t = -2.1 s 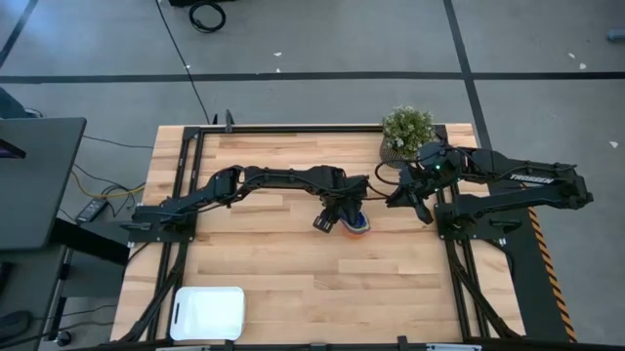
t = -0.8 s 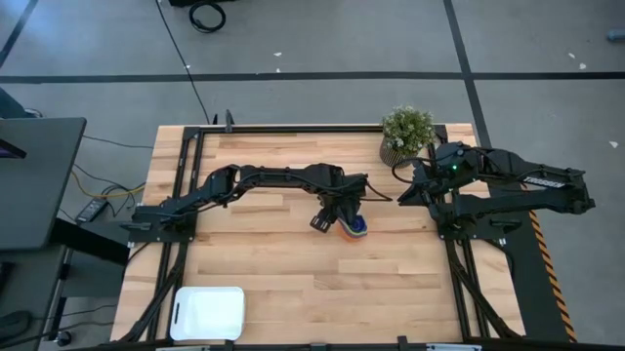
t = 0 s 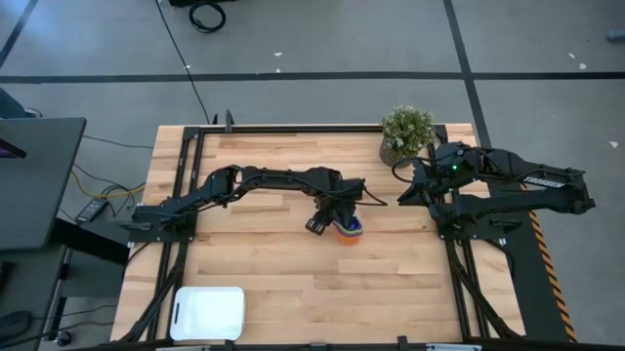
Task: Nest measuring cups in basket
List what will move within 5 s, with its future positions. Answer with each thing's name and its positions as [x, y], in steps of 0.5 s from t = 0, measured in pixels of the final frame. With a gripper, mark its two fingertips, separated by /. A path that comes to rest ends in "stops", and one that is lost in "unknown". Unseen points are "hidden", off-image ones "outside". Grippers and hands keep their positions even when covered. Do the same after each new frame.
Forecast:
stack of colourful measuring cups: [348, 229] [348, 228] [350, 229] [345, 233] [346, 232] [349, 227] [352, 217] [346, 203] [338, 195] [331, 192] [319, 198]
robot's left gripper: [332, 215]/[328, 222] [332, 213]/[328, 220] [336, 209]/[332, 216] [334, 212]/[332, 215] [334, 212]/[332, 215] [338, 208]/[336, 211] [337, 198]/[336, 201] [327, 184]/[326, 187] [313, 176]/[313, 180] [304, 179]/[304, 183] [294, 180]/[294, 184]

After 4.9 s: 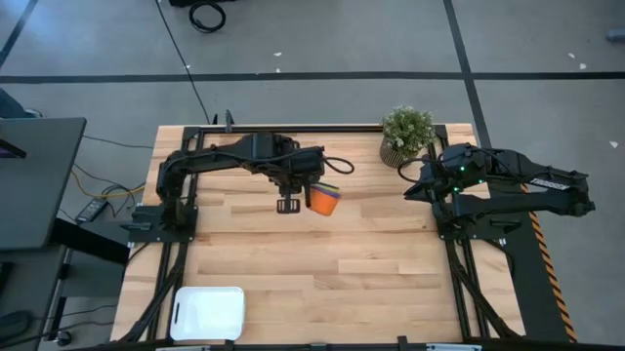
stack of colourful measuring cups: [323, 198] [300, 199] [272, 202] [243, 208] [228, 215] [223, 229] [221, 244] [215, 268] [216, 276] [215, 285] [211, 287]
robot's left gripper: [297, 182]/[297, 186] [274, 182]/[274, 185] [249, 190]/[250, 194] [222, 199]/[222, 203] [210, 204]/[210, 207] [209, 211]/[208, 214] [208, 227]/[208, 230] [201, 252]/[200, 255] [201, 260]/[200, 264] [202, 263]/[202, 266] [192, 274]/[192, 277]
robot's right gripper: [404, 199]/[403, 196] [404, 199]/[403, 195] [399, 188]/[399, 185] [387, 184]/[387, 180] [354, 200]/[354, 196] [346, 200]/[346, 196] stops

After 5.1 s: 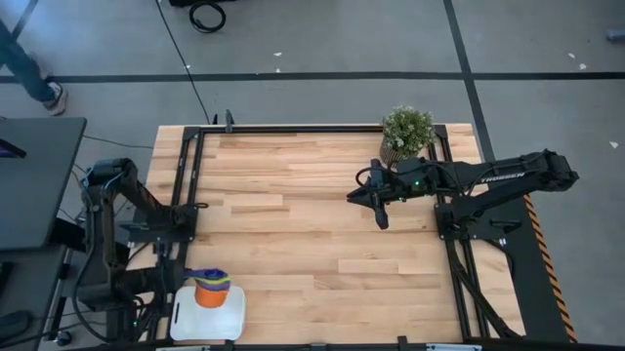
stack of colourful measuring cups: [210, 287] [214, 282] [217, 278] [220, 282] [220, 292] [219, 293] [220, 298] [226, 299] [234, 299] [242, 297] [248, 281]
white plastic basket: [207, 313] [207, 313] [207, 313] [208, 313] [209, 313] [209, 313] [209, 314] [214, 314] [221, 313] [231, 312] [242, 302]
robot's left gripper: [191, 272]/[191, 276] [188, 273]/[189, 277] [192, 266]/[192, 269] [199, 266]/[199, 269] [199, 274]/[199, 278] [196, 279]/[196, 282] [196, 281]/[197, 285] [202, 284]/[202, 287] [212, 279]/[212, 282] [222, 282]/[222, 285] [227, 268]/[227, 271]

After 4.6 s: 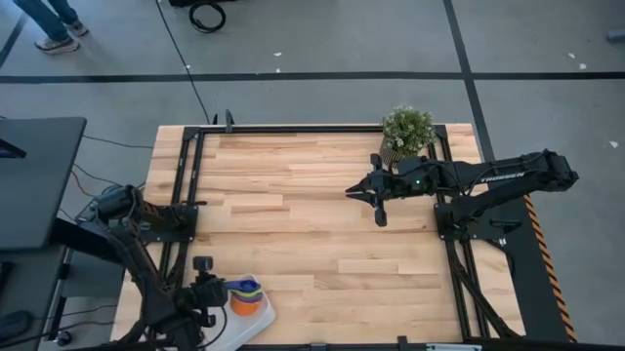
stack of colourful measuring cups: [244, 296] [249, 277] [255, 273] [256, 273] [264, 271] [270, 271] stops
white plastic basket: [233, 312] [244, 300] [250, 292] [256, 288] [263, 285] stops
robot's left gripper: [223, 280]/[223, 283] [227, 264]/[227, 267] [232, 260]/[232, 263] [233, 256]/[233, 259] [233, 254]/[233, 261] [234, 256]/[233, 262] [224, 242]/[225, 249] [222, 225]/[226, 231] [224, 222]/[228, 228] [228, 239]/[231, 245] [236, 237]/[239, 243]
robot's right gripper: [346, 195]/[345, 191] [346, 192]/[346, 187] [346, 190]/[346, 186] [346, 190]/[346, 186] [346, 190]/[346, 186] [346, 190]/[346, 186] [344, 192]/[344, 188] [342, 190]/[341, 186] [332, 202]/[332, 198] [302, 233]/[301, 229] [297, 255]/[296, 252]

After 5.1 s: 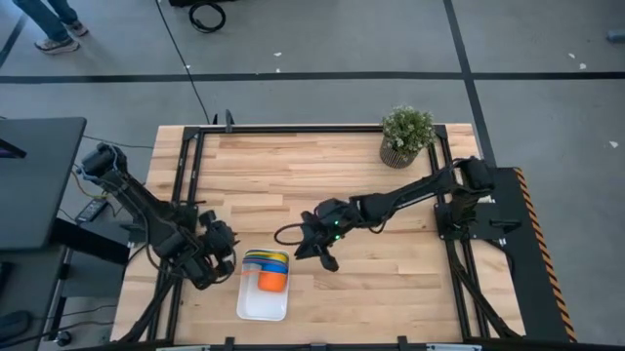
white plastic basket: [264, 285] [264, 285] [264, 285] [264, 285] [264, 286] [265, 287] [266, 289] [266, 291] [266, 293] [266, 294] [264, 297]
robot's left gripper: [237, 235]/[239, 241] [245, 239]/[246, 245] [246, 240]/[247, 246] [250, 237]/[250, 243] [251, 241]/[251, 247] [252, 247]/[252, 252] [251, 246]/[251, 251] [254, 247]/[254, 252] [258, 247]/[258, 253] [258, 252]/[259, 257] [255, 259]/[255, 265]
robot's right gripper: [296, 259]/[295, 255] [279, 275]/[278, 271] [275, 289]/[273, 286] [275, 281]/[274, 278] [275, 288]/[274, 285] [273, 284]/[272, 281] [271, 283]/[269, 280] [269, 283]/[268, 280] [277, 296]/[275, 293] [274, 288]/[273, 285] [271, 278]/[270, 275]

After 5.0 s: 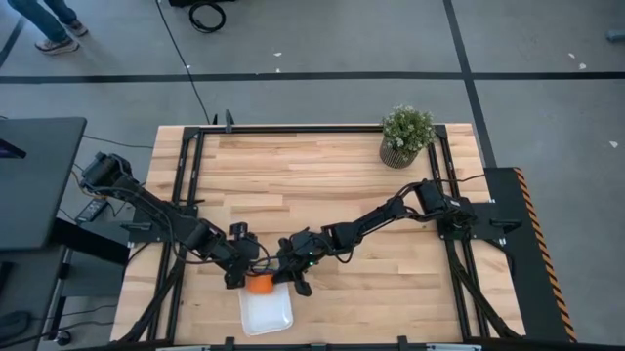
stack of colourful measuring cups: [262, 276] [289, 291] [291, 288] [292, 286] [291, 286] [293, 286] [295, 285] [298, 284] [301, 282] stops
white plastic basket: [264, 297] [295, 284] stops
robot's right gripper: [271, 278]/[270, 275] [268, 269]/[267, 266] [274, 271]/[273, 268] [289, 283]/[285, 277] [289, 290]/[285, 283] [285, 291]/[281, 284] [288, 300]/[284, 293] [289, 298]/[284, 291] [290, 299]/[285, 293] [292, 292]/[287, 286] [294, 288]/[290, 282]

